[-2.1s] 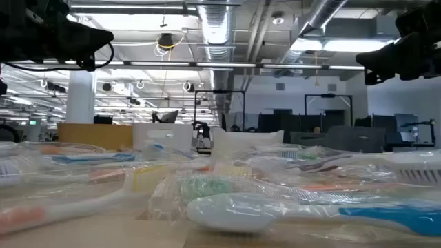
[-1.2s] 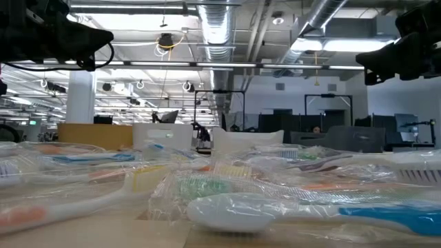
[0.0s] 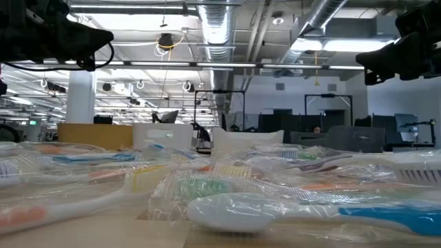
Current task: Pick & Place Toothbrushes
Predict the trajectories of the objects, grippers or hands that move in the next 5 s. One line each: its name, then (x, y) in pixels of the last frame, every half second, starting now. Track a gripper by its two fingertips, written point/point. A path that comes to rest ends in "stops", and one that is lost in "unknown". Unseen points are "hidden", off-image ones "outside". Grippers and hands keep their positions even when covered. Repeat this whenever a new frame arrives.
robot's left gripper: (113, 38)/(113, 37) (113, 38)/(113, 38) (113, 38)/(113, 37) (113, 37)/(112, 36) (112, 35)/(111, 34) (115, 54)/(115, 54) (128, 50)/(121, 40) (135, 46)/(126, 29) (136, 38)/(127, 20) (134, 26)/(125, 11) (134, 27)/(125, 12)
robot's right gripper: (357, 60)/(357, 60) (357, 60)/(357, 60) (357, 60)/(357, 60) (357, 60)/(357, 60) (357, 60)/(357, 60) (357, 57)/(357, 57) (356, 54)/(356, 54) (358, 30)/(346, 41) (321, 29)/(313, 41) (278, 83)/(276, 88) (257, 131)/(260, 132)

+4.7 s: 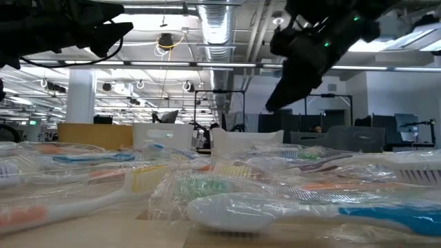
wrapped green and white toothbrush: (288, 153) (288, 153) (288, 153) (288, 153) (288, 139) (289, 121) (290, 107) (293, 109) (293, 123) (302, 108) (322, 81)
robot's right gripper: (264, 111)/(265, 113) (255, 140)/(259, 140) (254, 147)/(259, 147) (257, 163)/(262, 161) (259, 161)/(260, 161) (244, 134)/(244, 134) (236, 120)/(236, 120) (239, 122)/(239, 122) (241, 124)/(241, 124) (253, 110)/(254, 110) (290, 60)/(290, 61)

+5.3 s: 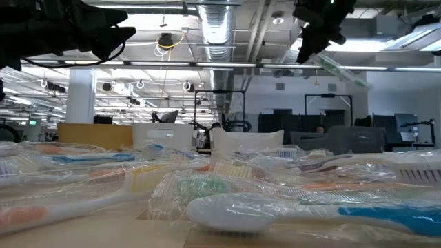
wrapped green and white toothbrush: (337, 70) (338, 103) (350, 117) (353, 124) (356, 129) (364, 130) hidden hidden hidden hidden hidden
gray plastic bin: (338, 141) (338, 141) (342, 141) (346, 141) (349, 141) (358, 141) (376, 141) (353, 141) stops
robot's left gripper: (136, 30)/(128, 16) (136, 31)/(129, 18) (139, 37)/(131, 24) (139, 36)/(131, 24) (139, 36)/(131, 23) (139, 36)/(131, 23) (139, 37)/(133, 24) (139, 36)/(133, 25) (140, 39)/(134, 28) stops
robot's right gripper: (297, 64)/(298, 65) (301, 99)/(302, 99) (308, 114)/(309, 114) (311, 123)/(312, 123) (315, 125)/(316, 125) (322, 127)/(322, 127) (333, 160)/(334, 160) (311, 154)/(312, 154) (318, 154)/(323, 153) (320, 137)/(328, 136) (314, 73)/(321, 80)

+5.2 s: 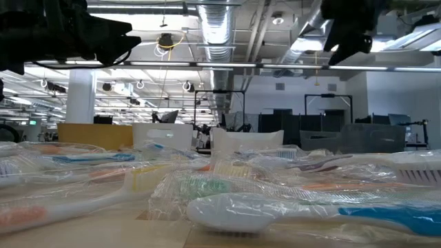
wrapped orange and white toothbrush: (52, 149) (52, 149) (52, 149) (52, 149) (52, 149) (52, 149) (58, 150) (67, 130) (77, 110) (89, 91) (105, 73)
robot's left gripper: (141, 39)/(132, 28) (159, 8)/outside (153, 50)/(140, 44) (105, 99)/(88, 97) (82, 132)/(65, 137) (73, 146)/(55, 152) (76, 151)/(67, 155) (66, 160)/(65, 160) (80, 137)/(79, 137) (120, 76)/(119, 76) (136, 55)/(135, 55)
robot's right gripper: (325, 50)/(329, 64) (327, 18)/(317, 43) outside outside outside outside outside outside outside (304, 1)/(293, 17) outside/(282, 20)

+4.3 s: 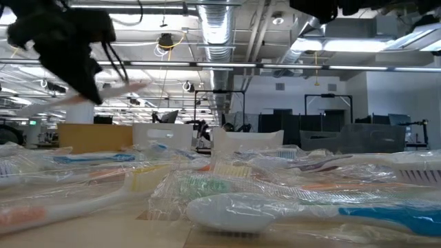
wrapped orange and white toothbrush: (83, 98) (99, 80) (115, 62) (119, 66) (120, 76) (122, 87) (119, 102) (107, 110) (105, 112) stops
robot's left gripper: (104, 100)/(104, 100) (141, 49)/(141, 49) (129, 61)/(129, 61) (126, 70)/(126, 70) (129, 80)/(129, 79) (130, 92)/(130, 92) (125, 109)/(125, 109) (113, 115)/(114, 115) (113, 116)/(113, 116) stops
robot's right gripper: outside/(290, 4) (307, 5)/(293, 24) (286, 16)/(274, 35) outside/(275, 18) (278, 4)/(268, 19) (276, 7)/(266, 21) (276, 6)/(266, 23) outside/(271, 19) outside/(274, 17) outside/(277, 21) outside/(279, 19)

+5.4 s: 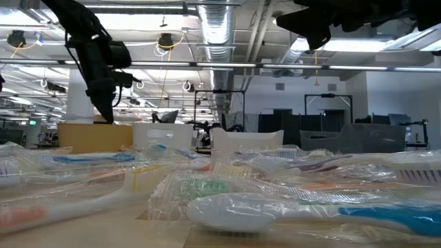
robot's left gripper: (111, 124)/(111, 124) (112, 126)/(112, 126) (110, 129)/(110, 129) (111, 129)/(111, 129) (110, 130)/(111, 130) (110, 130)/(111, 130) (111, 130)/(111, 130) (112, 132)/(112, 132) (113, 131)/(114, 130) (114, 121)/(117, 120) (136, 78)/(136, 73)

